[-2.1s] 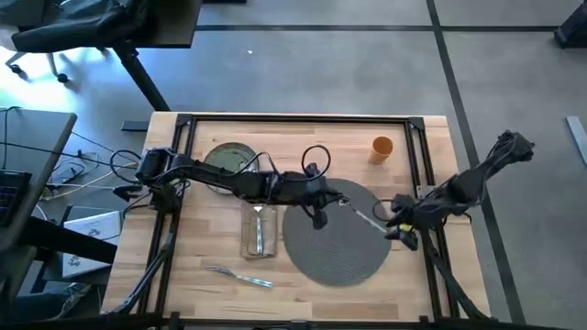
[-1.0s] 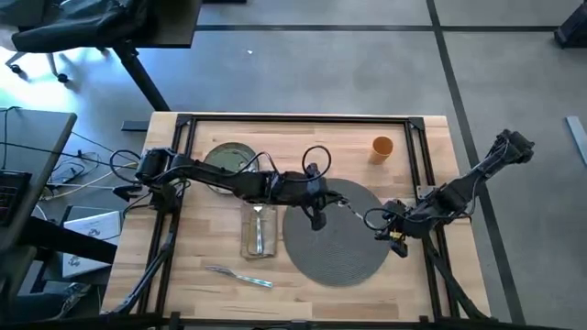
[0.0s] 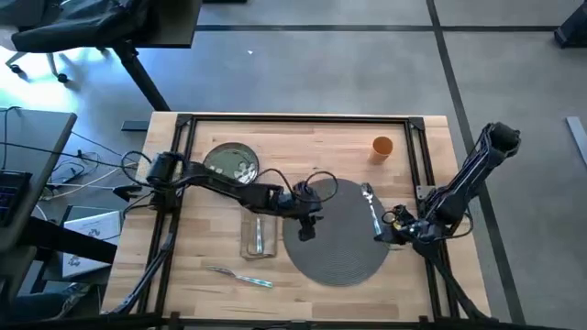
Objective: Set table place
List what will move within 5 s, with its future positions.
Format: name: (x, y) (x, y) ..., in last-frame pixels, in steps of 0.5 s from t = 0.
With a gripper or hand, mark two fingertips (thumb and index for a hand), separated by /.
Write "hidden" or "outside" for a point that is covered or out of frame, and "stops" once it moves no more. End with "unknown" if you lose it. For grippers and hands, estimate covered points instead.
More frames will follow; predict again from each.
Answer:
silver spoon: (372, 210) (373, 216) (375, 219) (377, 224) (373, 222) stops
silver table knife: (240, 277) (240, 277) (240, 277) (240, 277) (240, 277) (240, 277) (240, 277) (240, 277) (240, 277) (248, 277) (260, 277)
left gripper: (323, 218)/(323, 207) (327, 217)/(326, 211) (326, 217)/(326, 214) (325, 219)/(325, 215) (316, 223)/(316, 218) (312, 222)/(312, 217) (305, 224)/(306, 218) (267, 261)/(275, 251) (244, 282)/(252, 273) (251, 280)/(255, 273) (262, 279)/(265, 274)
right gripper: (373, 239)/(379, 235) (374, 243)/(379, 240) (373, 246)/(379, 243) (377, 252)/(382, 248) (374, 249)/(380, 245) (377, 256)/(381, 249) (374, 252)/(377, 244) (367, 244)/(370, 237) stops

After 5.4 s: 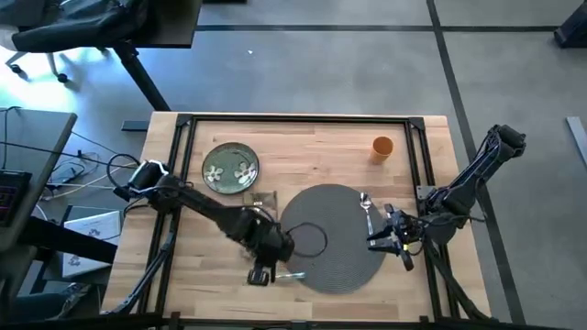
silver table knife: (271, 277) (270, 277) (270, 276) (270, 275) (280, 268) (298, 259) (318, 247) (338, 232) (344, 237) (352, 232) (352, 232)
left gripper: (271, 278)/(273, 274) (271, 278)/(273, 274) (270, 278)/(273, 273) (270, 277)/(273, 272) (280, 271)/(284, 266) (297, 261)/(301, 256) (316, 249)/(319, 244) (335, 231)/(340, 228) (340, 230)/(346, 227) (346, 227)/(351, 224) (330, 235)/(336, 228)
right gripper: (368, 248)/(366, 238) (365, 252)/(364, 243) (364, 254)/(363, 245) (363, 254)/(362, 245) (365, 254)/(364, 245) (368, 255)/(368, 245) (372, 254)/(371, 245) (374, 248)/(373, 239) (372, 244)/(371, 237) (371, 241)/(370, 233) (361, 230)/(364, 218)

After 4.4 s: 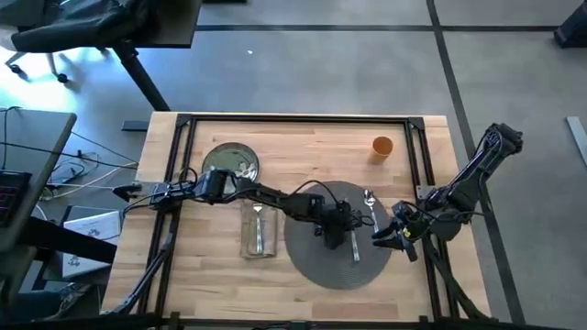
silver table knife: (352, 232) (352, 232) (352, 232) (352, 232) (356, 231) (359, 231) (360, 231) (362, 230) (365, 230) stops
left gripper: (349, 225)/(354, 223) (333, 233)/(339, 227) (319, 236)/(323, 231) stops
right gripper: (372, 244)/(371, 237) (363, 232)/(365, 221) (355, 219)/(358, 206) (349, 219)/(352, 209) (351, 220)/(355, 211) (355, 219)/(359, 211) (355, 231)/(359, 223) (356, 235)/(360, 228) (358, 239)/(362, 232) stops

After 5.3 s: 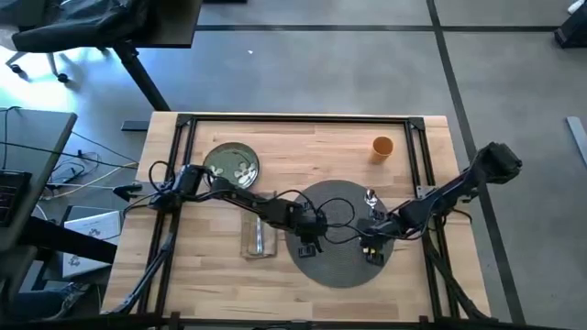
right gripper: (360, 242)/(363, 235) (360, 235)/(364, 227) (360, 230)/(363, 221) (358, 228)/(362, 220) stops

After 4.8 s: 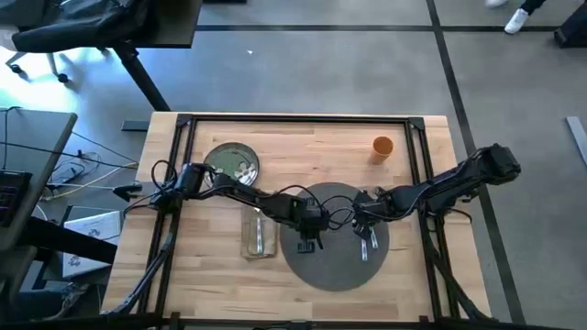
folded beige napkin: (259, 225) (259, 225) (259, 225) (259, 225) (259, 225) (259, 225) (261, 226) (262, 233) (258, 241) stops
silver fork: (259, 225) (259, 225) (259, 225) (259, 225) (259, 225) (259, 225) (261, 226) (262, 232) (258, 240) stops
left gripper: (316, 235)/(319, 231) (316, 235)/(319, 231) (316, 235)/(320, 231) (312, 233)/(316, 229) (289, 230)/(294, 225) (269, 239)/(275, 234) (266, 240)/(273, 236) (265, 246)/(271, 241) (256, 239)/(262, 233) (245, 202)/(251, 195) (238, 197)/(239, 187)
hand on the left: outside outside outside outside (438, 49)/(431, 52) (453, 100)/(444, 103) (492, 171)/(480, 171) (536, 258)/(523, 252) (563, 306)/(550, 295) outside outside
hand on the right: outside outside (560, 14)/(565, 16) (543, 54)/(549, 57) (529, 85)/(534, 89) (539, 106)/(545, 111) outside outside outside outside outside

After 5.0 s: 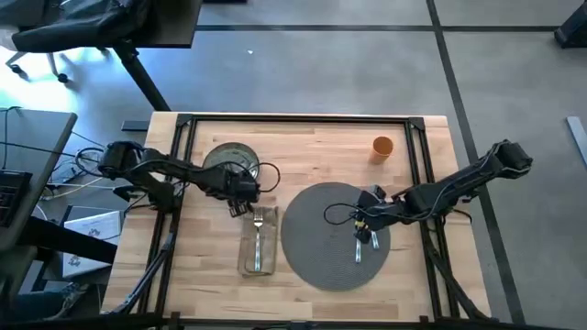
green floral plate: (230, 168) (229, 163) (238, 162) (296, 189) (322, 218) (329, 222) (330, 226) (330, 227) (330, 227) (332, 225) (327, 225)
left gripper: (238, 197)/(239, 187) (236, 190)/(237, 183) (243, 187)/(244, 181) (285, 210)/(288, 204) (309, 238)/(312, 233) (315, 244)/(318, 238) (314, 249)/(317, 242) (306, 253)/(313, 242) (296, 255)/(301, 246) (295, 254)/(300, 244) (289, 252)/(294, 243)
right gripper: (353, 234)/(357, 225) (353, 234)/(357, 225) (353, 234)/(357, 225) (354, 234)/(358, 225) (368, 241)/(370, 233) (371, 244)/(373, 236) (371, 246)/(373, 237) (370, 249)/(373, 241) (364, 254)/(366, 245) (365, 249)/(368, 241) (360, 249)/(363, 241)

